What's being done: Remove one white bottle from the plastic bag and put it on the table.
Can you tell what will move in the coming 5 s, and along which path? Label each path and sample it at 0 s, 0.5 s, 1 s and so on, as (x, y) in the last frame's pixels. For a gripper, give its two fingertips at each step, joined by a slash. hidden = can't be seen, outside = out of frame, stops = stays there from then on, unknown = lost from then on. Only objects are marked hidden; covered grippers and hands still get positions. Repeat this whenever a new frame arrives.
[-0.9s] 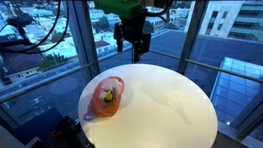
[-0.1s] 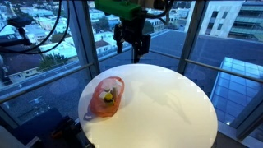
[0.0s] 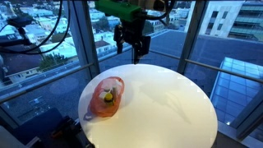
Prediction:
gripper: (135, 64)/(120, 55) (134, 71)/(118, 61) (131, 74)/(116, 66) (128, 76)/(114, 70) (127, 76)/(113, 72) (126, 77)/(112, 73) (123, 80)/(110, 77) (120, 83)/(107, 80) (119, 86)/(106, 83) (118, 89)/(108, 87) (117, 89)/(112, 88)

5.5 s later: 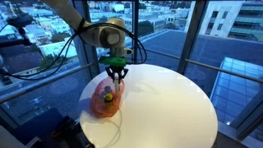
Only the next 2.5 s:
white bottle: (117, 86) (122, 92) (127, 98) (132, 104) (132, 111) (131, 113)
gripper: (119, 83)/(114, 82) (123, 75)/(117, 74) (133, 87)/(127, 85) (135, 101)/(129, 98) (135, 108)/(130, 105) (135, 110)/(127, 105)

